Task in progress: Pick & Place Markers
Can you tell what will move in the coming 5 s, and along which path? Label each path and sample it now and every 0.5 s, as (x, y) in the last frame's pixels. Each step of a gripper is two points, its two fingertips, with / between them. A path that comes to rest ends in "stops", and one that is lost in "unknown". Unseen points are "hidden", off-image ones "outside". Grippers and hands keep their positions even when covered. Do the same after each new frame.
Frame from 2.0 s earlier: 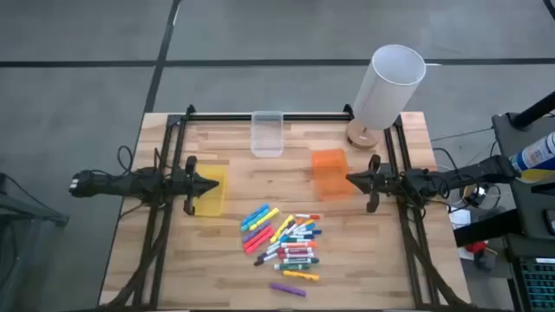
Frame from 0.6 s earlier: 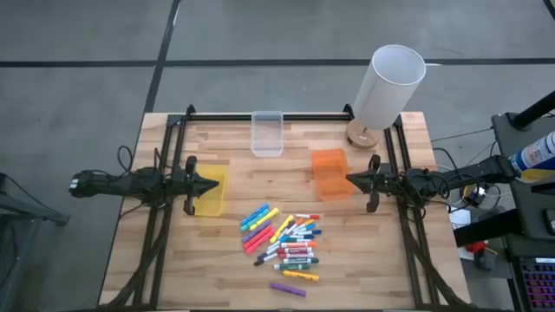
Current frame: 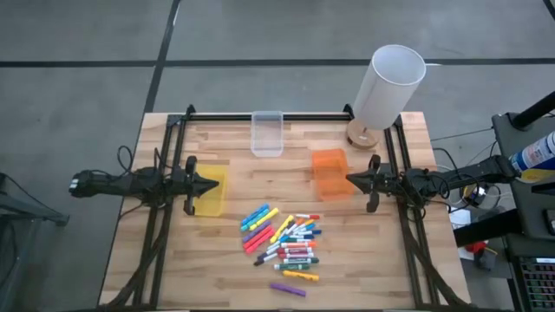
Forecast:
robot's right gripper: (345, 177)/(345, 177) (345, 177)/(345, 177) (345, 177)/(345, 177) (346, 180)/(346, 180) (345, 191)/(345, 191) (325, 208)/(324, 201) (305, 211)/(304, 201) (307, 212)/(306, 205) (304, 217)/(304, 210) (303, 219)/(303, 213) (306, 219)/(307, 214)

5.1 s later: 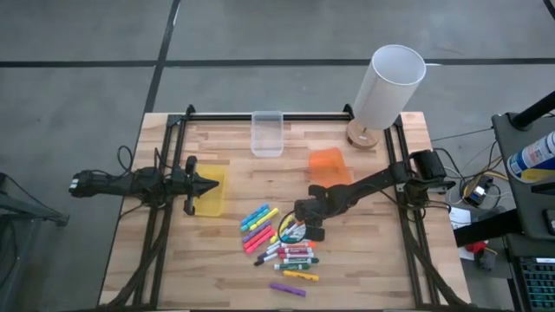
robot's right gripper: (306, 218)/(307, 215) (301, 216)/(302, 214) (309, 183)/(309, 182) (323, 167)/(323, 166) (323, 168)/(324, 167) (323, 169)/(325, 166) (324, 169)/(326, 165) (311, 183)/(312, 180) (297, 224)/(295, 219) (302, 233)/(300, 223) (313, 236)/(312, 228)

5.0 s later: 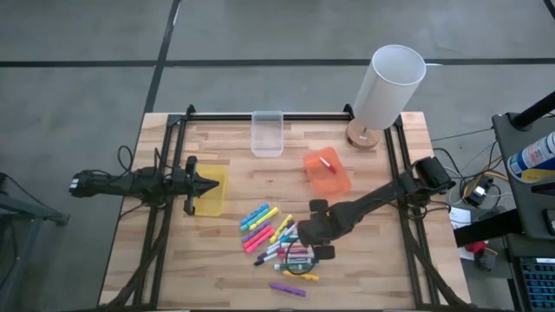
robot's right gripper: (314, 237)/(313, 228) (317, 237)/(317, 231) (313, 236)/(313, 234) (304, 230)/(304, 229) (298, 231)/(298, 230) (291, 240)/(291, 232) (292, 240)/(293, 233) (294, 236)/(294, 230) (297, 236)/(297, 230) (299, 235)/(299, 229) (302, 234)/(302, 228)

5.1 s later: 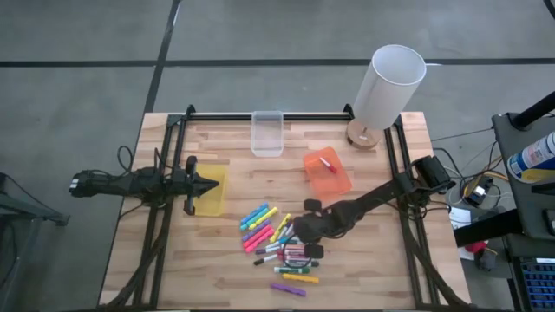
white marker with blue cap: hidden (305, 230) (305, 230) hidden hidden hidden hidden hidden hidden (332, 174) (332, 174)
robot's right gripper: (300, 234)/(300, 228) (310, 231)/(310, 225) (311, 230)/(311, 227) (304, 226)/(304, 224) (313, 196)/(314, 194) (324, 174)/(325, 173) (328, 175)/(328, 174) (326, 178)/(329, 172) (316, 192)/(319, 185) (300, 219)/(299, 213) (302, 230)/(300, 225)

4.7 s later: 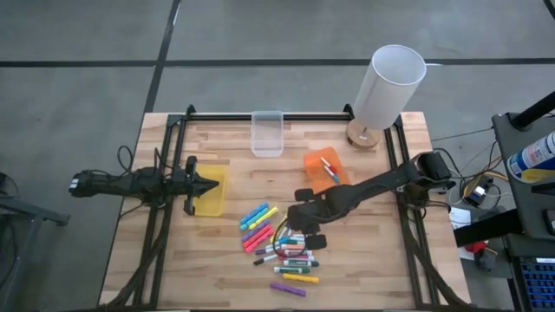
robot's right gripper: (299, 227)/(298, 222) (305, 226)/(304, 222) (303, 223)/(302, 220) (303, 225)/(302, 221) (303, 224)/(303, 223) (296, 213)/(296, 213) (311, 178)/(311, 177) (325, 168)/(325, 167) (321, 170)/(322, 169) (321, 172)/(323, 168) (311, 183)/(312, 179)

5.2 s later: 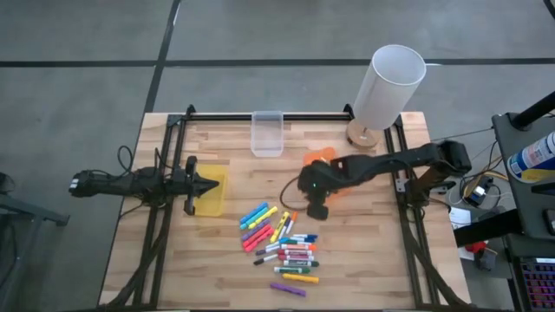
robot's right gripper: (304, 200)/(304, 196) (301, 232)/(301, 228) (302, 237)/(302, 230) (304, 239)/(303, 234) (301, 231)/(300, 229) (306, 203)/(306, 201) (319, 175)/(320, 174) (328, 163)/(328, 162) (323, 171)/(324, 169) (323, 172)/(325, 167) (319, 174)/(321, 169)

